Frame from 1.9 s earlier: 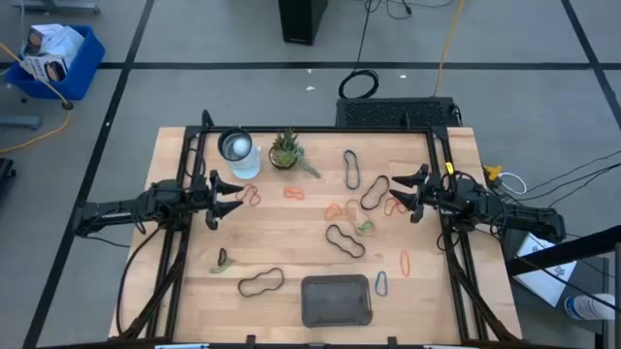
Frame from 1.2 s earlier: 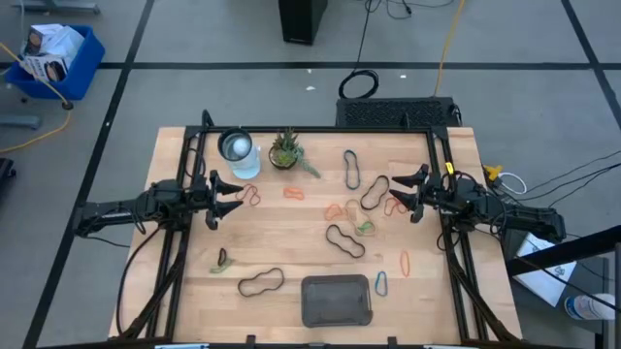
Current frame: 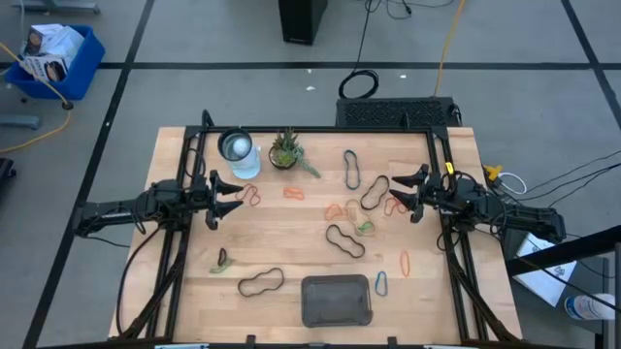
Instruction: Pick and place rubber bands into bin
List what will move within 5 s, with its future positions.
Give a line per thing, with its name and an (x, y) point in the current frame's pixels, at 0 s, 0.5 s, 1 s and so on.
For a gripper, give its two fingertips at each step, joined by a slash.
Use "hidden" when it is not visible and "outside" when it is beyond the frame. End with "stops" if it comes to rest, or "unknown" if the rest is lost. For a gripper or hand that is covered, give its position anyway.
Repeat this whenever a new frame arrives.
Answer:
thin tan rubber band: (359, 218) (359, 218) (359, 218) (359, 218) (359, 218) (359, 218) (359, 218) (358, 219) (349, 224) (343, 262) (338, 288)
robot's right gripper: (388, 192)/(391, 181) (388, 192)/(391, 181) (389, 190)/(391, 180) (380, 191)/(382, 179) (370, 235)/(367, 224) (370, 241)/(368, 234) (369, 241)/(368, 237) (361, 231)/(361, 231) (340, 220)/(340, 220) (332, 264)/(332, 264) (337, 300)/(337, 300)

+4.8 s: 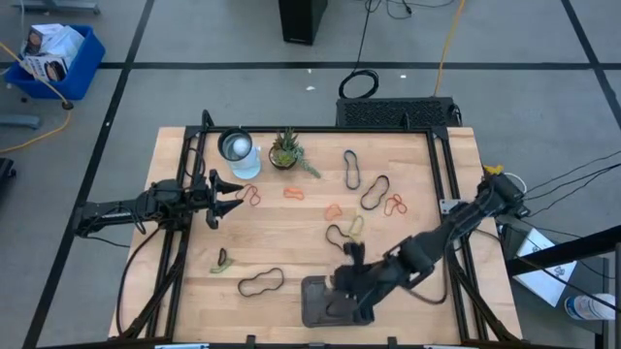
robot's right gripper: (334, 290)/(334, 290) (340, 298)/(340, 298) (347, 304)/(347, 304) (349, 306)/(349, 305) (347, 308)/(346, 304) (341, 297)/(340, 285) (341, 226)/(343, 215) (336, 223)/(338, 213) (343, 231)/(345, 222) (343, 238)/(345, 229) (344, 235)/(344, 234)

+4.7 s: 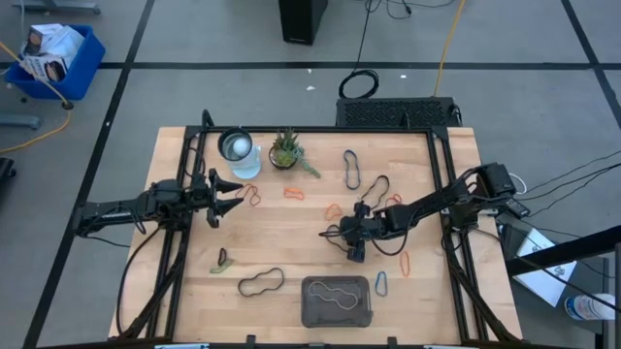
large black rubber band: (344, 241) (341, 235) (337, 235) (332, 247) (328, 282) (335, 295) (340, 298) stops
robot's left gripper: (243, 187)/(244, 200) (243, 187)/(244, 200) (243, 187)/(244, 200) (243, 187)/(244, 200) (243, 187)/(244, 200) (243, 187)/(244, 200) (243, 187)/(244, 200) (243, 187)/(244, 200) (243, 187)/(244, 200) (243, 189)/(243, 202) (240, 199)/(239, 213)
robot's right gripper: (344, 237)/(344, 232) (345, 234)/(345, 234) (326, 200)/(326, 200) (324, 221)/(324, 221) (326, 277)/(326, 277) (337, 295)/(337, 295) (350, 290)/(350, 290) (347, 292)/(348, 290) (343, 295)/(343, 286) (341, 279)/(340, 268) (346, 228)/(347, 219)

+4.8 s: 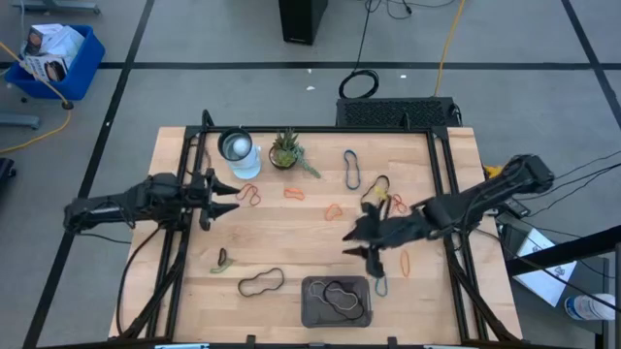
large black rubber band: (261, 282) (261, 282) (261, 282) (261, 282) (261, 282) (261, 282) (267, 273) (284, 260) (307, 272) (328, 295) (329, 300)
robot's left gripper: (240, 193)/(239, 207) (252, 219)/(250, 234) (270, 247)/(270, 263) (270, 253)/(273, 268) (265, 265)/(267, 280) (269, 270)/(269, 272) (272, 270)/(272, 270) (296, 242)/(296, 242) (330, 265)/(330, 265) (342, 289)/(342, 289) (339, 297)/(339, 298)
robot's right gripper: (343, 249)/(343, 238) (351, 220)/(352, 210) stops

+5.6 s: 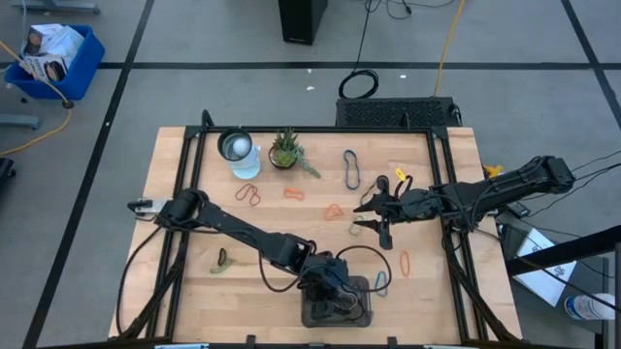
small black rubber band: (222, 257) (222, 257) (222, 257) (222, 257) (222, 257) (222, 257) (222, 257) (222, 257) (221, 257) (227, 255) (261, 246)
robot's left gripper: (337, 294)/(337, 301) (302, 256)/(304, 266) (242, 231)/(249, 237) (217, 241)/(225, 244) (216, 247)/(224, 250) (215, 250)/(223, 251) (217, 252)/(225, 254) (216, 252)/(224, 255) (216, 253)/(223, 255) (224, 254)/(225, 254) (276, 245)/(276, 246)
robot's right gripper: (354, 222)/(354, 212) (354, 222)/(354, 212) (353, 221)/(354, 211) (351, 211)/(352, 201) (348, 201)/(349, 191) stops

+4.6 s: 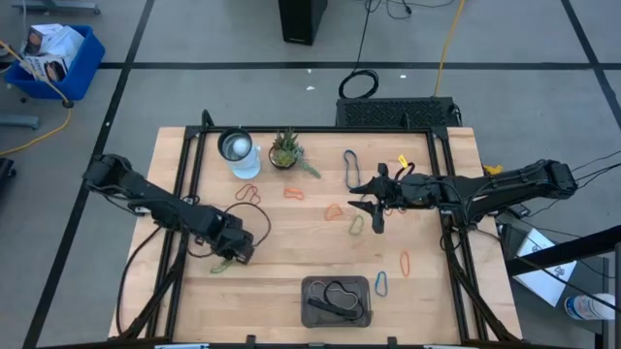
small black rubber band: (228, 254) (269, 244) (306, 264) (319, 282) (320, 287) (320, 292) stops
robot's left gripper: (231, 256)/(232, 256) (277, 240)/(277, 240) (312, 264)/(312, 265) (327, 287)/(327, 288) (322, 295)/(322, 297) (325, 289)/(325, 290) (319, 283)/(320, 293) (290, 245)/(292, 258) (236, 229)/(241, 240) (214, 243)/(222, 251) (219, 255)/(226, 262)

